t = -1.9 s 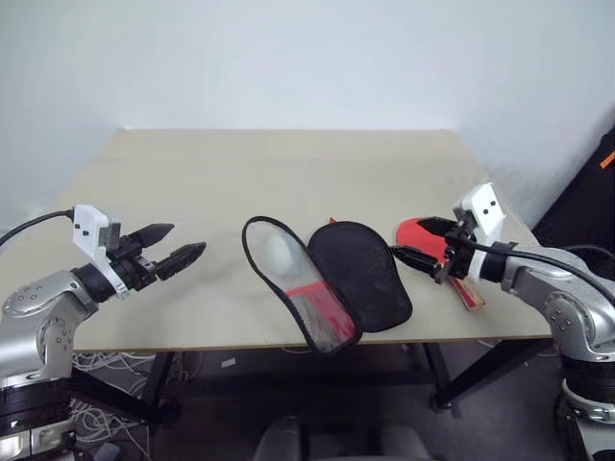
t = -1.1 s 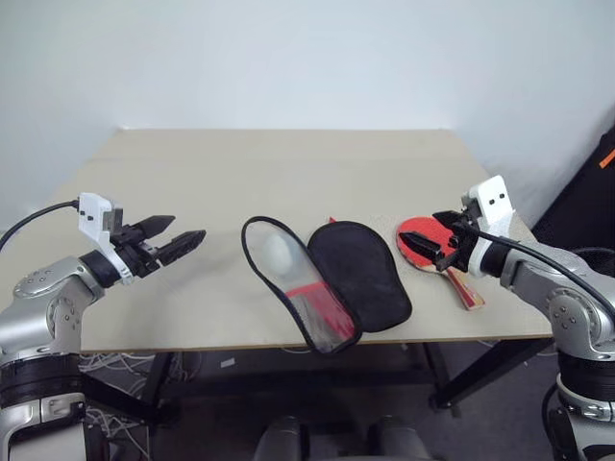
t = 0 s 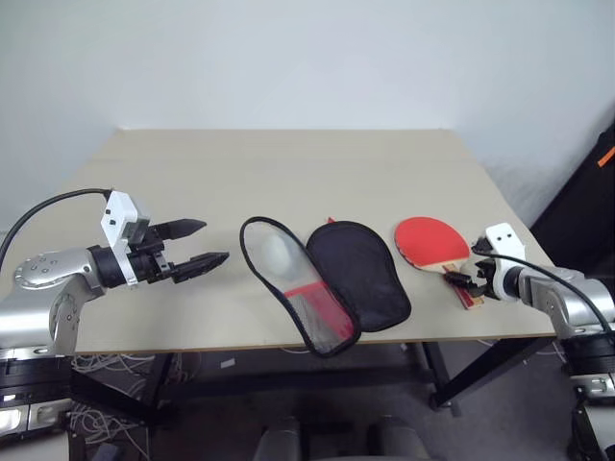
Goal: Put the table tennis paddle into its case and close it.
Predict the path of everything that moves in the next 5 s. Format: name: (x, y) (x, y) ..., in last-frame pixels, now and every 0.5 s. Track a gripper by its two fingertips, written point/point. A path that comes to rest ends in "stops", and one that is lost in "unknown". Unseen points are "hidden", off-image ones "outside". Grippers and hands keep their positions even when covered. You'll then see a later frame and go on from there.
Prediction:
red table tennis paddle: (436, 254) (428, 255) (387, 241) (362, 246) (352, 257) (347, 262) (345, 264) (345, 266) (350, 266) stops
red and black paddle case: (329, 281) (329, 281) (329, 281) (329, 281) (330, 281) (337, 277) (343, 272) (349, 268) (354, 277) stops
left gripper: (208, 224)/(230, 254) (202, 224)/(226, 255) (205, 224)/(229, 255) (207, 224)/(232, 254) (207, 222)/(232, 252) (207, 220)/(232, 250) (208, 219)/(233, 249) (210, 218)/(235, 248) (227, 230)/(248, 260) (312, 281)/(331, 299) (344, 312)/(350, 316)
right gripper: (471, 249)/(443, 276) (454, 267)/(438, 280) (411, 257)/(399, 270) (383, 264)/(375, 280) (374, 272)/(368, 291) (366, 271)/(365, 299) (409, 238)/(393, 264) (459, 201)/(426, 224) (429, 235)/(406, 265) (418, 236)/(394, 264) (416, 234)/(389, 260)

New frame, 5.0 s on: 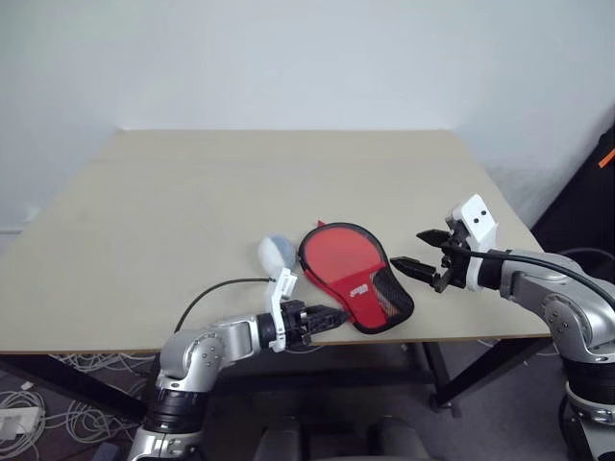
red table tennis paddle: (350, 266) (351, 267) (354, 266) (357, 266) (357, 267) (357, 267) (349, 288) (343, 308) (340, 307) stops
red and black paddle case: (354, 277) (355, 277) (358, 278) (362, 278) (362, 278) (361, 279) (352, 302) (343, 324) (340, 323) stops
left gripper: (344, 312)/(350, 316) (354, 310)/(359, 314) (363, 302)/(368, 306) (366, 299)/(371, 303) (361, 302)/(365, 306) (356, 304)/(359, 309) (338, 328)/(343, 335) (322, 351)/(327, 358) (307, 336)/(317, 353) (291, 322)/(307, 348) (253, 237)/(274, 251)
right gripper: (416, 234)/(389, 260) (414, 235)/(386, 259) (414, 234)/(386, 259) (414, 230)/(386, 257) (412, 229)/(384, 256) (410, 228)/(382, 255) (405, 230)/(378, 256) (401, 232)/(374, 258) (396, 231)/(370, 256) (391, 230)/(367, 254) (355, 243)/(340, 250)

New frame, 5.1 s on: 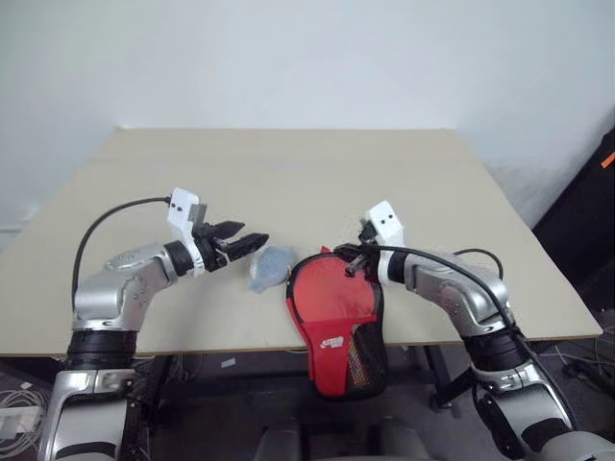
white and blue plush zipper charm: (272, 266) (267, 267) (269, 267) (271, 267) (279, 269) (282, 274) (280, 270) (273, 259) (267, 242) (287, 228) (316, 231)
left gripper: (245, 224)/(269, 235) (246, 240)/(268, 244) (245, 243)/(261, 237) (253, 246)/(266, 236) (276, 259)/(289, 250) (285, 271)/(297, 264) (285, 268)/(295, 262) (276, 256)/(285, 251) (269, 239)/(276, 233) (289, 226)/(296, 220) (314, 228)/(320, 225)
right gripper: (348, 246)/(333, 251) (333, 267)/(323, 272) (323, 280)/(315, 285) stops

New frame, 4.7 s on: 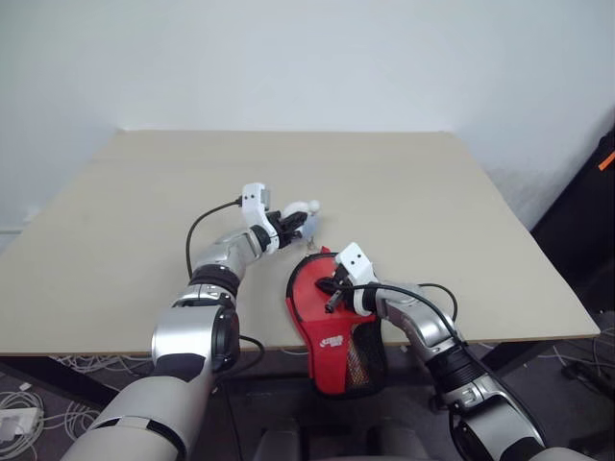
white and blue plush zipper charm: (301, 221) (326, 237) (352, 254) (349, 261) (347, 263) (347, 263) (345, 264) (342, 265) (342, 257) (362, 240) (389, 250)
left gripper: (301, 219)/(307, 213) (322, 234)/(328, 233) (344, 249)/(348, 253) (332, 235)/(339, 257) (311, 247)/(322, 264) (313, 280)/(320, 284) (329, 288)/(335, 293) (342, 294)/(347, 299) stops
right gripper: (322, 279)/(314, 282) (322, 279)/(315, 284) (323, 280)/(315, 285) (329, 284)/(320, 289) (351, 273)/(336, 289) (367, 250)/(345, 276) (357, 248)/(335, 270) (348, 248)/(329, 263) (349, 243)/(339, 248) (370, 226)/(361, 230) (400, 234)/(392, 239)

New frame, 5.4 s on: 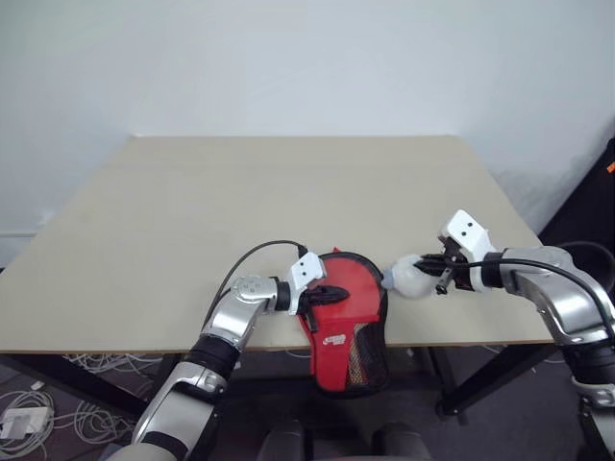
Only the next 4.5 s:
red table tennis paddle: (342, 304) (345, 305) (346, 311) (347, 319) stops
red and black paddle case: (343, 322) (346, 322) (345, 328) (341, 337) stops
white and blue plush zipper charm: (410, 277) (422, 319) (429, 354) (431, 387) (426, 379) (414, 388) (408, 413) (407, 440) (405, 457) hidden
left gripper: (344, 291)/(350, 294) (345, 290)/(351, 293) (345, 289)/(351, 293) (345, 290)/(351, 294) (347, 291)/(353, 295) (349, 293)/(355, 298) (352, 297)/(358, 302) (355, 300)/(361, 306) (355, 300)/(362, 305) (349, 286)/(356, 291)
right gripper: (421, 256)/(412, 265) (428, 298)/(421, 310) (434, 335)/(429, 349) (435, 369)/(431, 385) (428, 358)/(424, 373) (416, 368)/(411, 383) (410, 401)/(405, 413) (409, 437)/(404, 443) (408, 449)/(406, 458) (408, 389)/(420, 443)

